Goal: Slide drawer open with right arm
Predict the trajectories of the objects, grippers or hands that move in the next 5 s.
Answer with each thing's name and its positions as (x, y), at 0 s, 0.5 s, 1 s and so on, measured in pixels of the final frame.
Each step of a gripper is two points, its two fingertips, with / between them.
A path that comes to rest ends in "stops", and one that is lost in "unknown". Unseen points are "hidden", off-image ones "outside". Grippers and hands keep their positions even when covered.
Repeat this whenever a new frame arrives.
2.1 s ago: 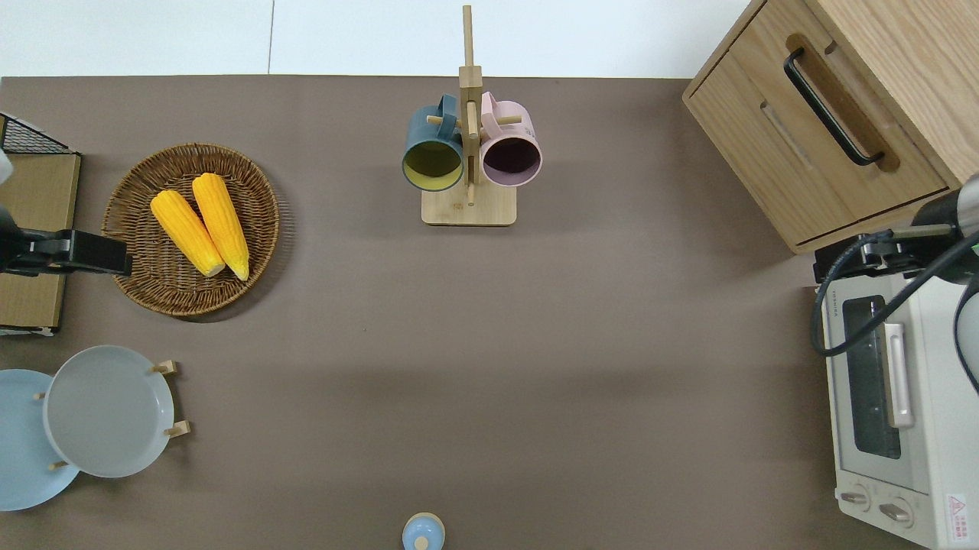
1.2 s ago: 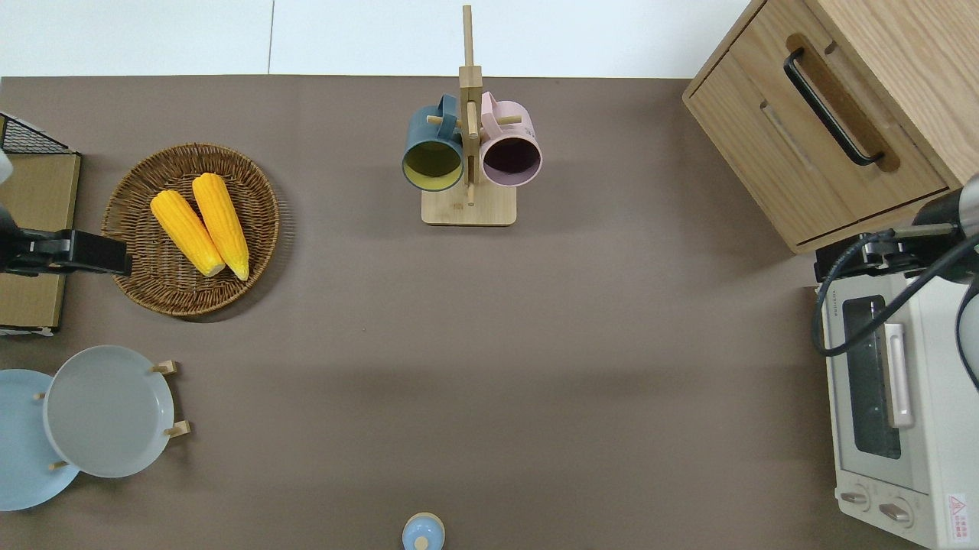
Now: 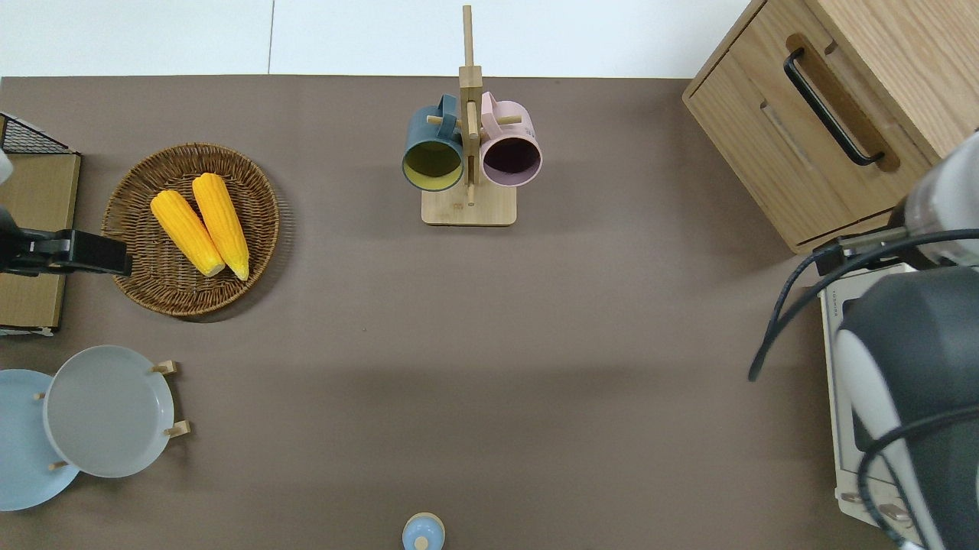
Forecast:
wooden drawer with black handle: (922, 58) (922, 58) (922, 58) (922, 58) (922, 58) (922, 58) (922, 58) (922, 58) (922, 58) (921, 59) (903, 69)
right gripper: (815, 251)/(818, 269) (885, 170)/(892, 189) (883, 115)/(890, 130) (840, 95)/(846, 106) (825, 105)/(829, 115) (830, 98)/(833, 107) (838, 95)/(840, 104) (846, 97)/(843, 106) (843, 103)/(838, 111) (837, 107)/(833, 115) (819, 118)/(814, 126)

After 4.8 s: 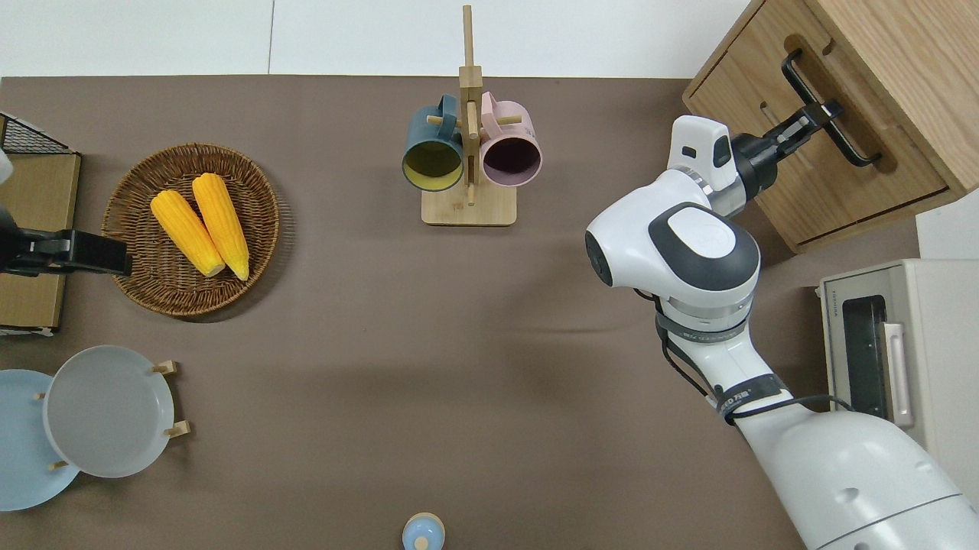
wooden drawer with black handle: (919, 60) (879, 84) (842, 106) (817, 120) (800, 130) (758, 155) (753, 159) stops
small green carton: hidden (861, 119) (828, 138) (804, 152) (788, 162) (746, 187) (742, 191) stops
right gripper: (835, 108)/(831, 116) (794, 133)/(789, 140) (752, 158)/(749, 165) (724, 174)/(721, 180) (705, 185)/(702, 191) (659, 211)/(657, 219) (655, 215)/(653, 223) (654, 215)/(653, 223) (650, 209)/(650, 220) (649, 205)/(646, 217) (649, 221)/(648, 231)

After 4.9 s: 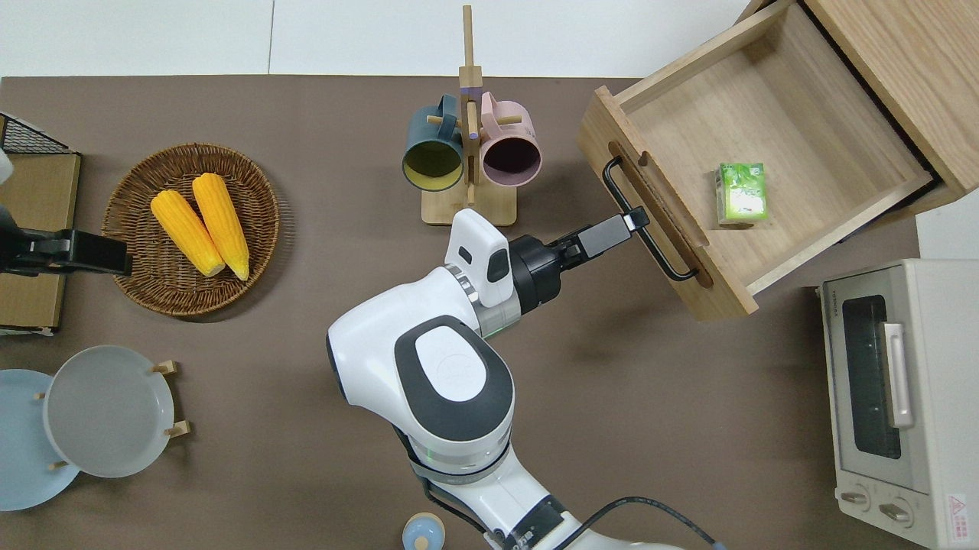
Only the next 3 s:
right gripper: (644, 217)/(641, 226) (664, 231)/(667, 245) (678, 234)/(680, 250) (691, 235)/(692, 254) (702, 237)/(702, 258) (764, 242)/(764, 263) (817, 246)/(818, 267)

